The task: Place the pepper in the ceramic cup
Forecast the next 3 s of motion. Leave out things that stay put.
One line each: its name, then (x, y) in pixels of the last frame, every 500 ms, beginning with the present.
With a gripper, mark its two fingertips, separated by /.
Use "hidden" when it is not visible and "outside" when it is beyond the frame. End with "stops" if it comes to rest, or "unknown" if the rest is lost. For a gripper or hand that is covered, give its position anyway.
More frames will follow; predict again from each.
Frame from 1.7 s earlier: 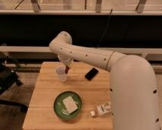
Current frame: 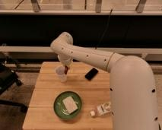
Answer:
red pepper: (66, 70) (64, 68) (62, 68) (62, 68) (62, 68) (61, 71) (60, 72)
robot's right gripper: (69, 69)/(67, 68) (66, 67)/(64, 67) (65, 66)/(63, 66) (67, 67)/(60, 64) (71, 69)/(57, 63) (71, 69)/(57, 63) (71, 69)/(58, 63)

